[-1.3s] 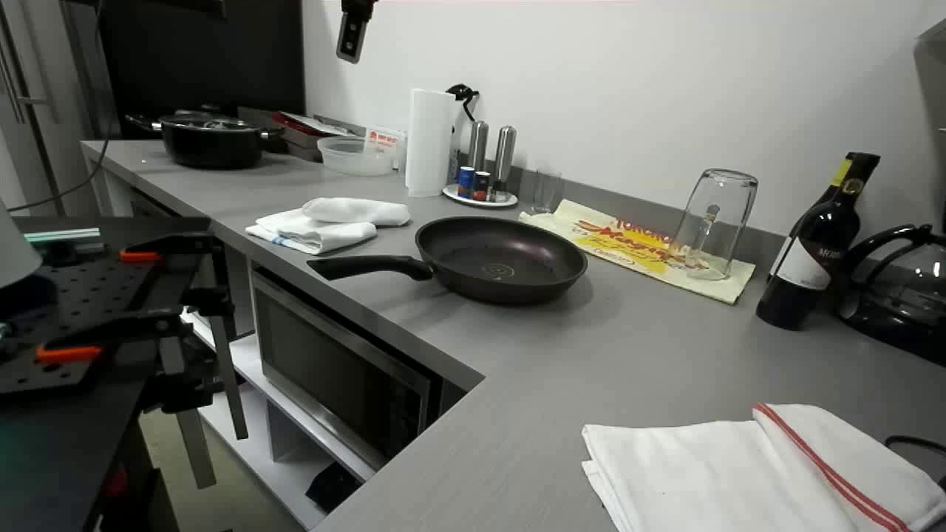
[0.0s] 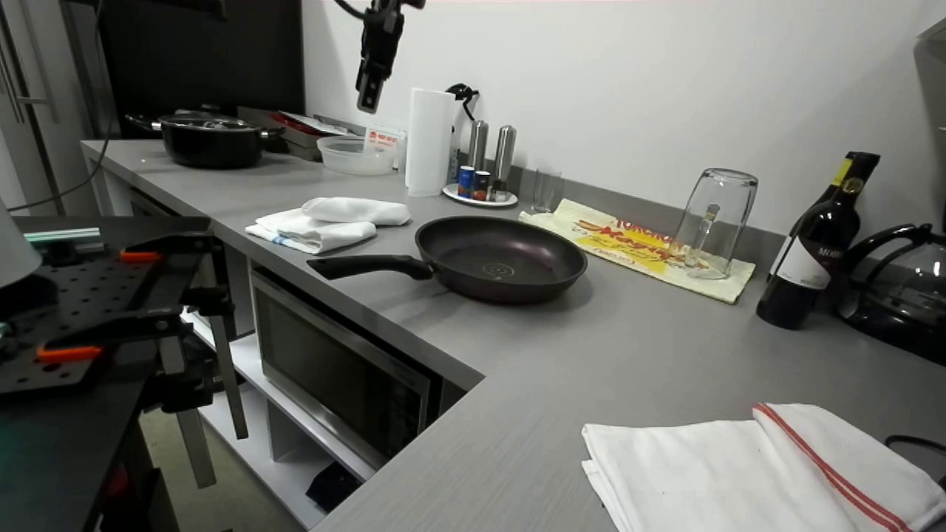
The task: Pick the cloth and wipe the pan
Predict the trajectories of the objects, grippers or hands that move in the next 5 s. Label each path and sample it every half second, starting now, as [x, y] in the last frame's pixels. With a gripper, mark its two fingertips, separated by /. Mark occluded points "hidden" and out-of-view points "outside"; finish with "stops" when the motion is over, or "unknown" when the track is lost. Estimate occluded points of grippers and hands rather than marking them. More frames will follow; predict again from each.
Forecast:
rolled white cloth: [356, 211] [356, 211] [356, 211] [356, 211] [356, 211] [356, 211] [356, 211] [363, 204] [393, 198] [442, 201] [477, 213]
gripper: [367, 113]/[364, 96] [357, 166]/[349, 144] [370, 187]/[359, 164] [386, 202]/[374, 179] [383, 210]/[372, 187] [373, 218]/[363, 194] [364, 226]/[357, 208] [367, 216]/[365, 210] [392, 197]/[390, 193] [451, 210]/[448, 207] [485, 208]/[481, 205]

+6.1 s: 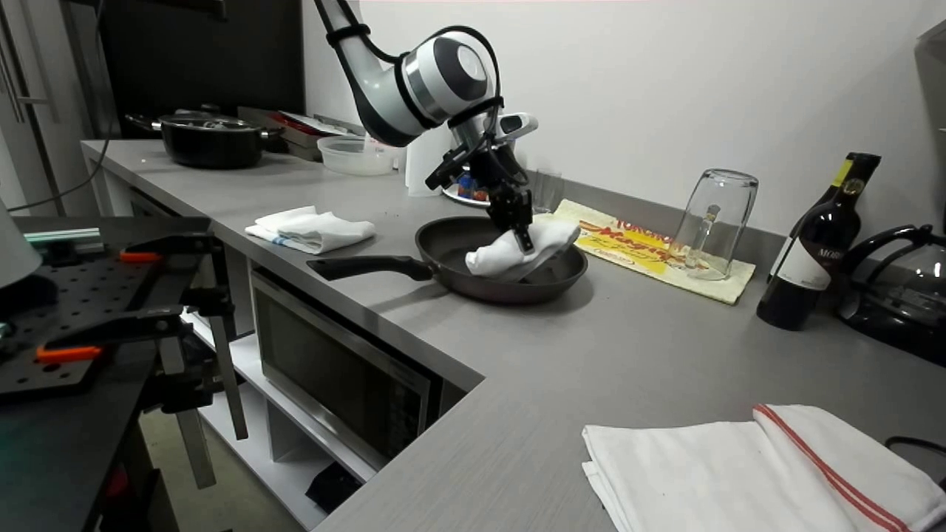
rolled white cloth: [523, 247] [544, 252] [548, 263] [550, 267] [537, 264] [511, 254] [485, 245] [462, 238] [441, 233] [425, 218] [413, 190]
dark frying pan: [486, 262] [486, 262] [486, 262] [489, 263] [488, 262] [484, 261] [479, 259] [472, 257] [462, 253] stops
gripper: [527, 253]/[523, 253] [549, 256]/[545, 258] [550, 277]/[546, 278] [555, 282]/[551, 283] [549, 285]/[546, 284] [519, 269]/[517, 267] [485, 252]/[484, 250] [461, 245]/[462, 242] [436, 241]/[437, 237] [423, 234]/[425, 230] [422, 196]/[425, 192]

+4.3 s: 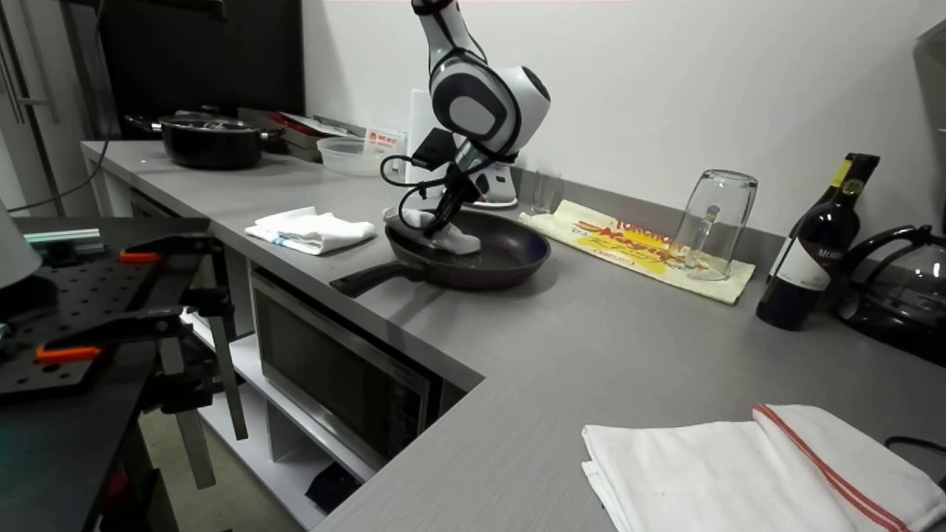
rolled white cloth: [430, 231] [418, 203] [407, 175] [381, 188] [358, 204] [364, 195] [354, 211] stops
gripper: [426, 238]/[428, 234] [424, 218]/[426, 213] [411, 180]/[413, 176] [355, 201]/[355, 198] [365, 214]/[363, 211] [374, 198]/[372, 194] [371, 165]/[365, 150] [388, 168]/[383, 150] [366, 108]/[356, 88] [306, 63]/[280, 49] [296, 45]/[263, 38]

